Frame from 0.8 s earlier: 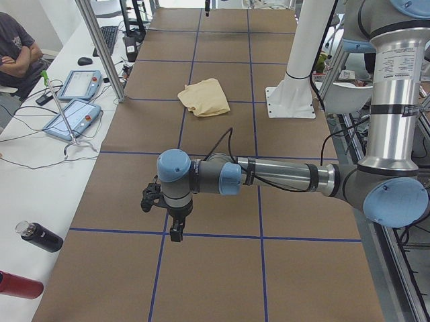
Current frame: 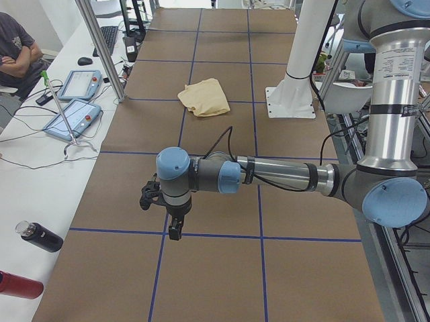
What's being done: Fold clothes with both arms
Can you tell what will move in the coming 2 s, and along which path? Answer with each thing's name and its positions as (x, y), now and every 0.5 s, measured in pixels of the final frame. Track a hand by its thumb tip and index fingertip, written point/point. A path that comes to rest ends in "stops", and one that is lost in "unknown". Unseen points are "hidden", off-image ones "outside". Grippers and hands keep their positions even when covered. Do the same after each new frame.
human hand on the left: (6, 57)/(2, 60) (7, 58)/(8, 61) (8, 59)/(13, 63) (6, 65)/(12, 69) (3, 71)/(10, 75)
human hand on the right: (28, 48)/(32, 50) (25, 47)/(28, 47) (22, 46)/(25, 43) (25, 46)/(30, 44) (29, 46)/(35, 46)

